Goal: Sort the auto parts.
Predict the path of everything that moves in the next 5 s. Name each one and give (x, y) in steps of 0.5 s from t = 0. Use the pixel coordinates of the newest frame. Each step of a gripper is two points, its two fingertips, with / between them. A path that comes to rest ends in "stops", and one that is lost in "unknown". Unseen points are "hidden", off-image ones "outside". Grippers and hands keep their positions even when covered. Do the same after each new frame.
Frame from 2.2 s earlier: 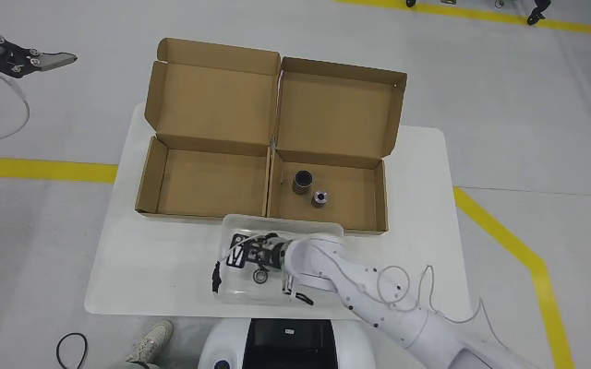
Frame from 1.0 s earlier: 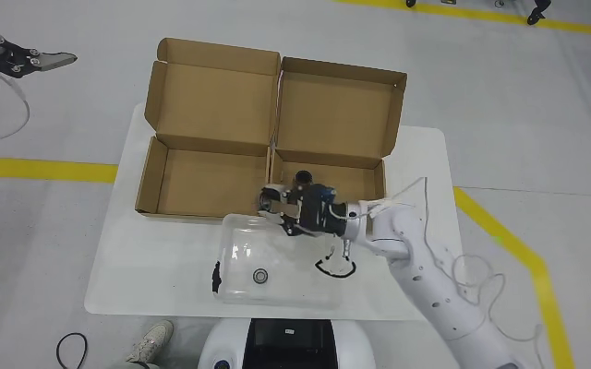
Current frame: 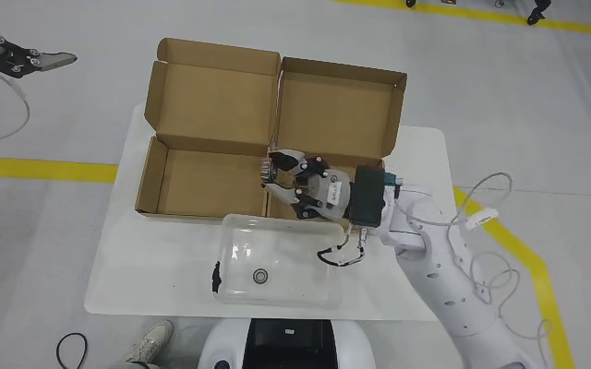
silver tapered roller bearing: (268, 171) (285, 175) (302, 179) (303, 178) (271, 169) (242, 161) hidden hidden hidden hidden hidden
robot's right gripper: (264, 187)/(267, 173) (298, 187)/(302, 174) (325, 199)/(329, 185) (298, 194)/(301, 182) (247, 170)/(250, 160) (229, 160)/(233, 153) (225, 177)/(227, 171) (232, 186)/(235, 180) (234, 193)/(241, 180) (213, 185)/(226, 155) (194, 183)/(202, 154)

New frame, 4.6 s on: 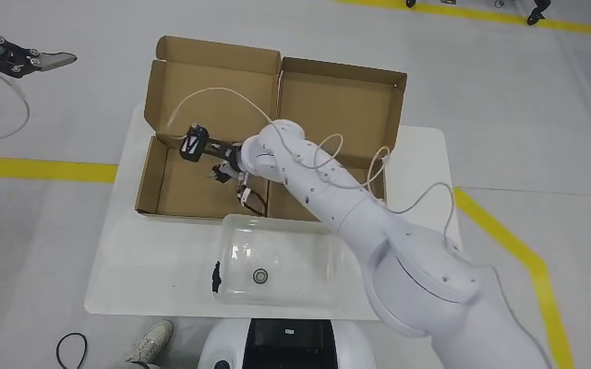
robot's right gripper: (207, 181)/(218, 154) (195, 183)/(202, 156) (208, 207)/(215, 175) (231, 234)/(235, 198) (247, 258)/(250, 224) (256, 283)/(254, 251) (259, 291)/(253, 258) (259, 293)/(254, 255) (255, 281)/(256, 238) (257, 291)/(255, 250) (257, 290)/(257, 254)

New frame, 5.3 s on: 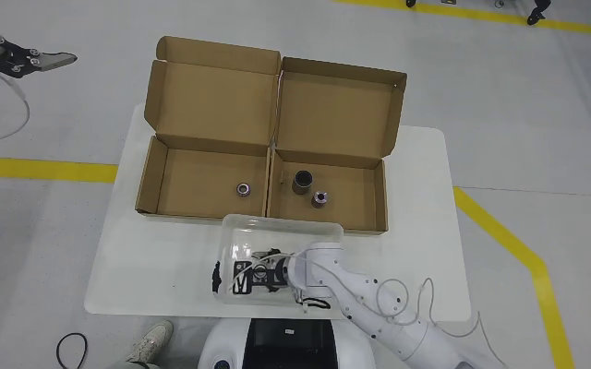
dark tapered roller bearing: (260, 274) hidden (254, 246) (254, 232) (257, 214) (259, 193) (262, 177) (257, 181) (252, 189) hidden hidden
robot's right gripper: (258, 286)/(259, 258) (254, 267)/(255, 258) (250, 257)/(252, 248) (250, 247)/(251, 236) (253, 230)/(255, 215) (254, 208)/(257, 190) (256, 200)/(260, 179) (250, 195)/(253, 179) (245, 205)/(247, 193) (238, 202)/(241, 192) (230, 196)/(233, 187)

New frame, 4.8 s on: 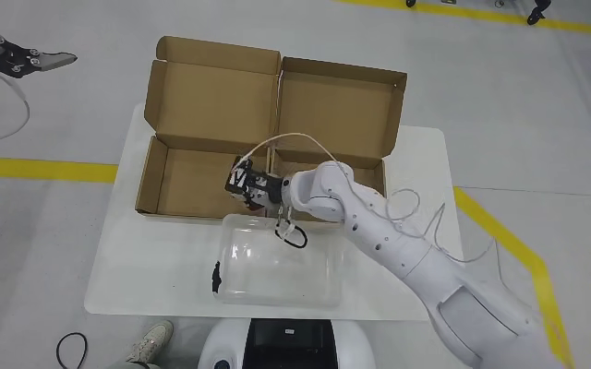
robot's right gripper: (233, 197)/(236, 189) (232, 185)/(236, 177) (234, 181)/(239, 173) (219, 191)/(233, 164) (202, 203)/(218, 162) (229, 211)/(250, 156) (263, 220)/(288, 164) (293, 221)/(327, 173) (352, 227)/(394, 190) (384, 253)/(434, 220) (397, 263)/(451, 232)

